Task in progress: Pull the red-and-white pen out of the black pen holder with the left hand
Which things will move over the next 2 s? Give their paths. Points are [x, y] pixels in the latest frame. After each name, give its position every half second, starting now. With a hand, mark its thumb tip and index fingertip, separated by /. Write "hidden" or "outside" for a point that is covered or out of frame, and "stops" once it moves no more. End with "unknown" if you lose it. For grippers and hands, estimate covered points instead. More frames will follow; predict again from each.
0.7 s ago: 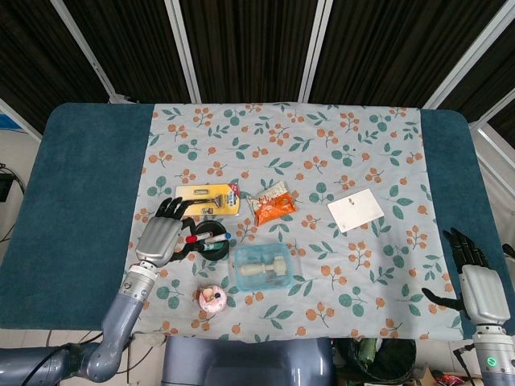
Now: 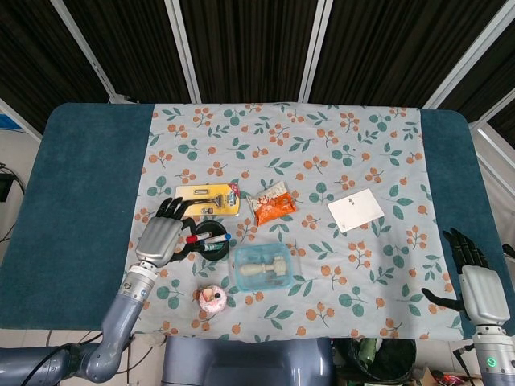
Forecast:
red-and-white pen: [199, 236] [199, 236] [187, 219] [142, 210] [143, 219]
left robot hand: [192, 244]/[194, 232] [193, 244]/[195, 232] [178, 227]/[181, 216] [132, 218]/[135, 208] [131, 226]/[132, 209]

